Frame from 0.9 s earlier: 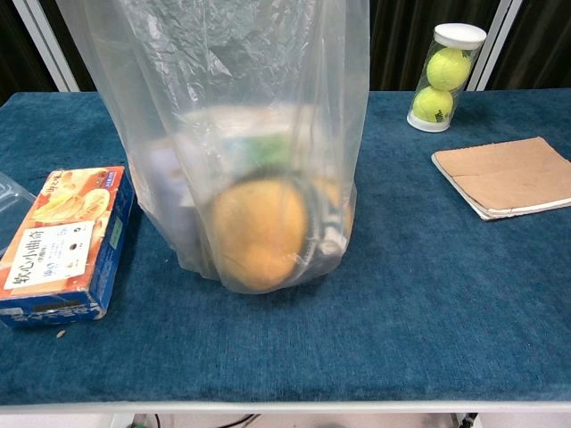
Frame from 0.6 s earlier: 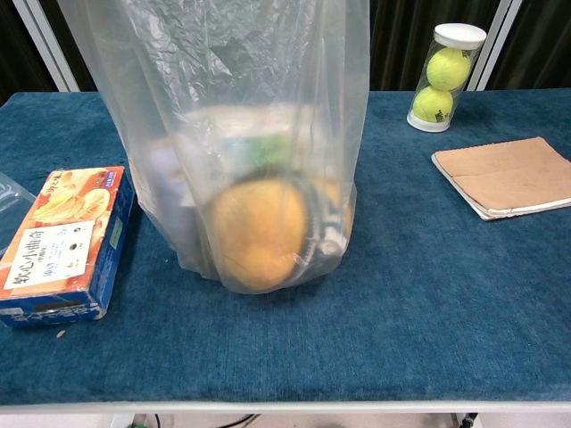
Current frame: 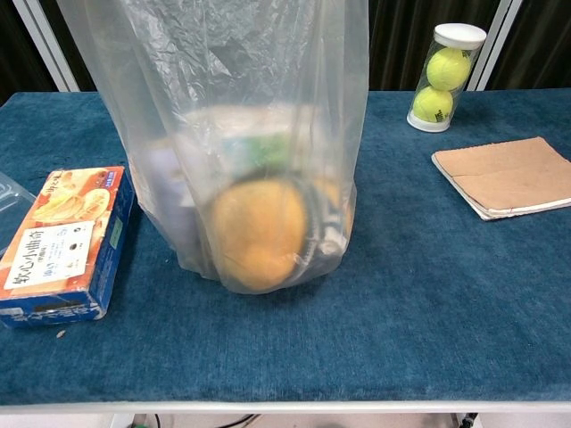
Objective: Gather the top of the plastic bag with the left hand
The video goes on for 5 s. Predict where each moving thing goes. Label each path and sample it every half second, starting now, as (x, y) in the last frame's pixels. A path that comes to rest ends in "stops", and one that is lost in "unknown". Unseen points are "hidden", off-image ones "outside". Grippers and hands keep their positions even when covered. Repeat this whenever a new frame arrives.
translucent plastic bag with items inside: (236, 128) (236, 128) (236, 128) (236, 128) (238, 128) (243, 131) stops

